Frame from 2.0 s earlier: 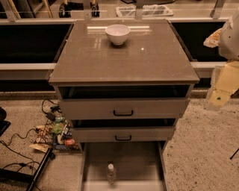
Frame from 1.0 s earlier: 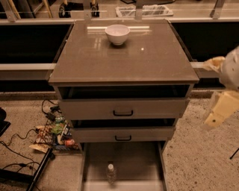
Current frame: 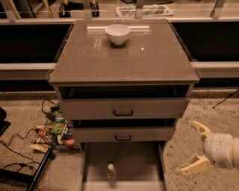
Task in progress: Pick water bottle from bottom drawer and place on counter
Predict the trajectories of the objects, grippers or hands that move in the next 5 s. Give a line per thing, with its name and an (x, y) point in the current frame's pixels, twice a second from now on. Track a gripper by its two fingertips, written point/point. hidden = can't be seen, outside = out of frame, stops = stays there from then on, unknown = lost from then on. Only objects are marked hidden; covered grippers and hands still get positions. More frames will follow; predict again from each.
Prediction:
robot gripper: (177, 172)/(190, 122) (172, 180)/(186, 133) (167, 185)/(180, 137) (155, 183)/(167, 141) (142, 182)/(152, 145) (132, 186)/(140, 153) (122, 190)/(129, 161) (117, 189)/(122, 161) (111, 187)/(115, 161) (107, 184)/(110, 161) (106, 178)/(111, 163)

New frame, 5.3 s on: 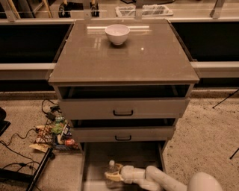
clear plastic water bottle: (111, 173) (111, 162) (103, 156) (99, 151) (102, 135) (110, 115) (112, 98) (112, 97) (114, 91) (119, 76) (128, 51)
robot gripper: (106, 174)/(111, 165) (105, 162)/(111, 153) (96, 154)/(103, 146) (90, 149)/(99, 140) (93, 133)/(103, 125) (100, 113)/(111, 105) (102, 95)/(114, 88) (102, 94)/(114, 87) (103, 87)/(116, 81) (108, 72)/(122, 67) (117, 48)/(131, 43)

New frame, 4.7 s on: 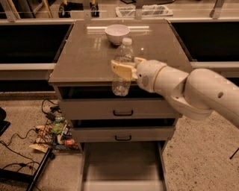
clear plastic water bottle: (123, 68) (131, 43) (137, 28) (144, 36) (149, 44) (149, 44) (149, 44) (150, 43) (151, 43) stops
robot gripper: (112, 63)/(126, 58) (119, 40)/(134, 35) (125, 25)/(140, 20) (133, 33)/(149, 27) (140, 39)/(154, 36) (140, 39)/(154, 36) (140, 39)/(154, 36) (138, 40)/(157, 36) (132, 44)/(165, 37) (131, 47)/(174, 37) (139, 45)/(181, 35)

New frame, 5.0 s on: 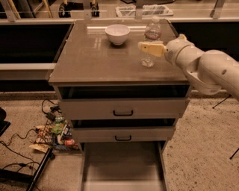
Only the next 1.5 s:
robot gripper: (139, 45)/(181, 35) (169, 42)/(203, 33) (199, 40)/(225, 31) (219, 38)/(238, 29)

